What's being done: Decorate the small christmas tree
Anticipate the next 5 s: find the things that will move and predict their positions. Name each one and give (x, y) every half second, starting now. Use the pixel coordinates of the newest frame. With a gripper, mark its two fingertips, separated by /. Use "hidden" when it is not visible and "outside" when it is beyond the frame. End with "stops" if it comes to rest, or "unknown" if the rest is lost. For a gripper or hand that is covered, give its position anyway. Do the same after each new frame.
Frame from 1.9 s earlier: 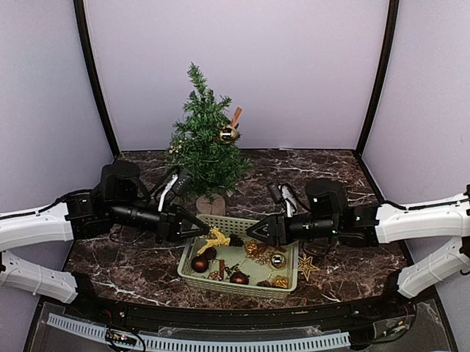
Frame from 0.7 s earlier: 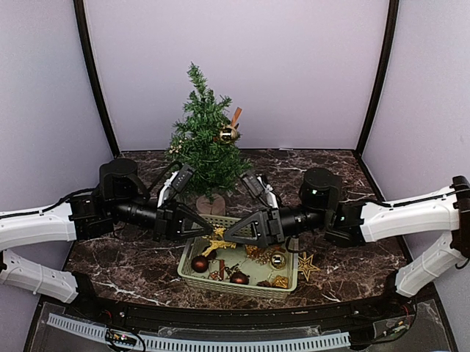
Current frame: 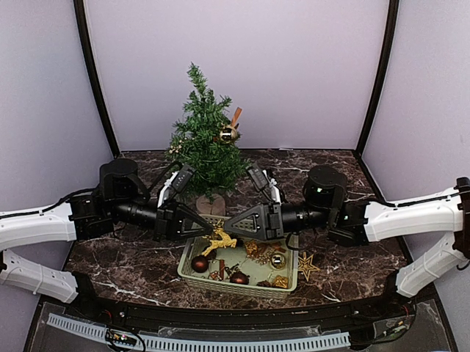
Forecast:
gold reindeer ornament: (219, 239) (219, 240) (219, 241) (221, 238) (222, 234) (225, 227) (226, 228) (225, 229) (223, 233) stops
left gripper: (213, 231)/(213, 229) (214, 232)/(214, 230) (214, 232)/(214, 230) (215, 231)/(214, 227) (215, 228)/(213, 223) (222, 226)/(217, 220) (228, 222)/(225, 218) (227, 222)/(225, 218) (225, 227)/(224, 222) stops
right gripper: (223, 228)/(225, 224) (221, 229)/(223, 226) (220, 227)/(221, 224) (221, 223)/(222, 221) (222, 219)/(223, 217) (226, 212)/(227, 209) (227, 212)/(228, 210) (230, 213)/(232, 211) (227, 222)/(228, 219) (224, 222)/(226, 219) (227, 219)/(228, 216)

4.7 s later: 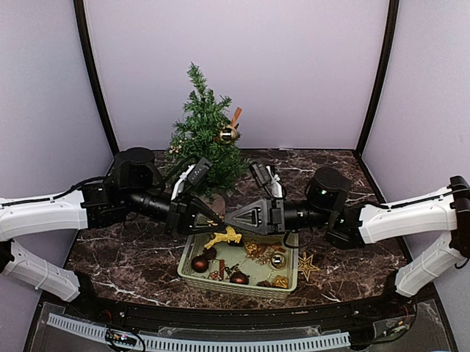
gold reindeer ornament: (223, 233) (222, 231) (220, 228) (219, 218) (217, 219) (216, 222) (215, 224) (215, 226) (220, 235) (214, 241) (213, 247)
left gripper: (223, 227)/(222, 222) (223, 225)/(221, 221) (222, 221)/(221, 218) (222, 211)/(221, 209) (221, 210)/(221, 207) (222, 210)/(221, 208) (221, 211)/(220, 209) (219, 214)/(218, 210) (214, 220)/(212, 217) (210, 235)/(209, 232) (211, 235)/(210, 233)
right gripper: (224, 221)/(225, 218) (229, 217)/(231, 214) (232, 215)/(235, 212) (226, 221)/(230, 217) (223, 222)/(228, 217) (221, 224)/(226, 219) (217, 224)/(221, 220) (212, 225)/(216, 222) (216, 234)/(218, 230) (210, 242)/(212, 238) (209, 247)/(211, 243)

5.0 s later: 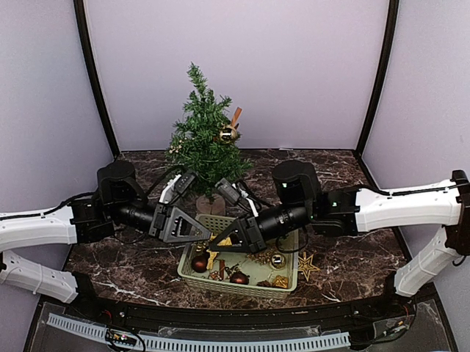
gold reindeer ornament: (213, 248) (212, 250) (211, 251) (233, 248) (250, 251) (245, 264) (241, 277) (239, 287) (238, 286) (237, 277) (233, 265)
pale green plastic basket: (239, 256) (239, 256) (239, 256) (239, 256) (239, 258) (238, 262) (237, 266) (236, 268) stops
gold Merry Christmas sign: (232, 273) (232, 273) (232, 273) (232, 273) (232, 275) (231, 280) (230, 285) (228, 288) (229, 290) (237, 298) (240, 302)
dark red bauble: (200, 264) (200, 264) (200, 264) (200, 264) (199, 264) (197, 264) (194, 265) (191, 264) (190, 263) (191, 265) (194, 269)
dark red bauble: (239, 279) (239, 279) (239, 279) (239, 279) (236, 281) (228, 285) (221, 290) (216, 291) (215, 291) (218, 292) (222, 296)
shiny gold bauble: (278, 260) (278, 260) (278, 260) (278, 260) (275, 265) (269, 279) (263, 292) (264, 302) (265, 303) stops
left gripper: (211, 235)/(210, 232) (209, 229)/(208, 227) (207, 226)/(206, 224) (200, 232)/(199, 229) (194, 241)/(194, 237) (189, 249)/(192, 244) (185, 257)/(190, 251) stops
right gripper: (209, 247)/(211, 243) (209, 251)/(211, 248) (209, 254)/(211, 250) (230, 249)/(232, 246) (247, 246)/(250, 243) (245, 248)/(248, 245) (244, 250)/(246, 247) (239, 271)/(241, 267) (230, 294)/(231, 288) (239, 287)/(236, 280) (244, 284)/(240, 277)

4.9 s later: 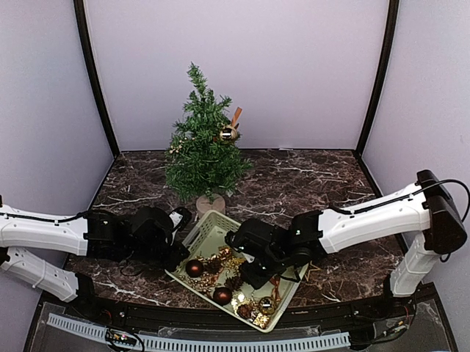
gold reindeer ornament: (234, 265) (233, 267) (231, 270) (228, 273) (227, 274) (227, 271) (228, 268) stops
pale green plastic basket: (236, 270) (234, 272) (231, 273) (229, 275) (228, 277) (228, 275) stops
gold Merry Christmas sign: (240, 301) (240, 303) (239, 304) (237, 304) (237, 303) (239, 286) (242, 268) (242, 244) (229, 185) (225, 170) (222, 158)
dark red bauble: (195, 268) (193, 273) (191, 276) (189, 278) stops
left gripper: (184, 259)/(189, 253) (181, 264)/(187, 258) (179, 268)/(185, 263) (178, 269)/(184, 264) (178, 269)/(184, 264) (178, 265)/(183, 260) (178, 261)/(182, 255) (181, 250)/(184, 244) (208, 206)/(208, 203) (216, 198)/(216, 195) (220, 187)/(218, 184)
right gripper: (245, 283)/(240, 276) (243, 291)/(240, 284) (238, 298)/(236, 292) (231, 303)/(228, 297) (230, 305)/(227, 299) (232, 284)/(230, 279) (234, 262)/(234, 258) (235, 235)/(236, 232) (226, 177)/(228, 174) (224, 166)/(225, 162) (222, 158)/(224, 154)

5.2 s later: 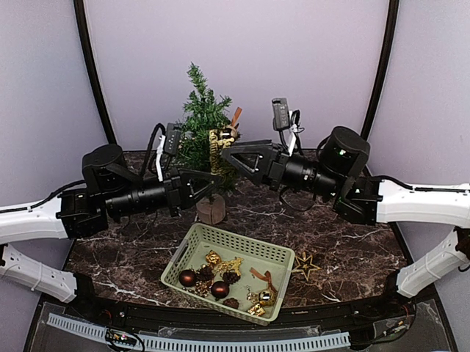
gold Merry Christmas sign: (220, 152) hidden hidden hidden hidden hidden (246, 149) (217, 115) (202, 101) (192, 93) (193, 99)
left gripper: (222, 181)/(220, 178) (230, 202)/(227, 199) (239, 223)/(234, 219) (243, 232)/(238, 228) (245, 234)/(240, 229) (235, 204)/(231, 200) (219, 162)/(217, 159) (190, 113)/(189, 111) (185, 104)/(184, 101) (182, 98)/(181, 95) (184, 101)/(184, 98)
right gripper: (221, 154)/(223, 150) (237, 172)/(238, 168) (252, 190)/(254, 186) (261, 200)/(262, 196) (265, 206)/(266, 202) (265, 185)/(267, 181) (265, 154)/(267, 150) (233, 108)/(236, 105) (215, 95)/(217, 92) (202, 87)/(204, 84) (201, 94)/(203, 92)

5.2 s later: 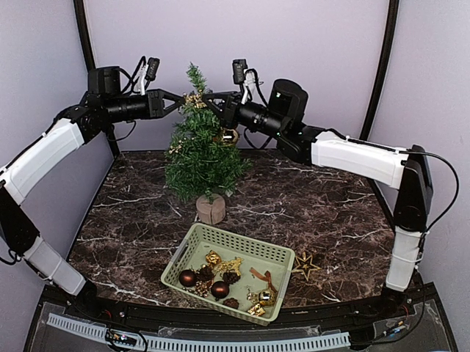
gold Merry Christmas sign: (194, 101) (193, 101) (194, 100) (195, 99) (197, 98) (197, 93) (196, 89) (195, 97) (206, 108) (218, 110) (215, 111)
left gripper: (185, 101)/(184, 99) (184, 105)/(183, 100) (184, 107)/(183, 102) (184, 106)/(183, 103) (184, 106)/(183, 103) (182, 101)/(181, 99) (179, 98)/(178, 96) (180, 107)/(179, 104) (182, 116)/(181, 113) (189, 122)/(188, 119) (195, 123)/(194, 120)
right gripper: (201, 98)/(203, 95) (203, 99)/(205, 97) (204, 100)/(206, 97) (205, 99)/(207, 97) (204, 99)/(207, 97) (208, 90)/(210, 88) (211, 85)/(213, 82) (208, 100)/(211, 97) (217, 111)/(219, 108) (226, 115)/(229, 112) (223, 116)/(225, 113)

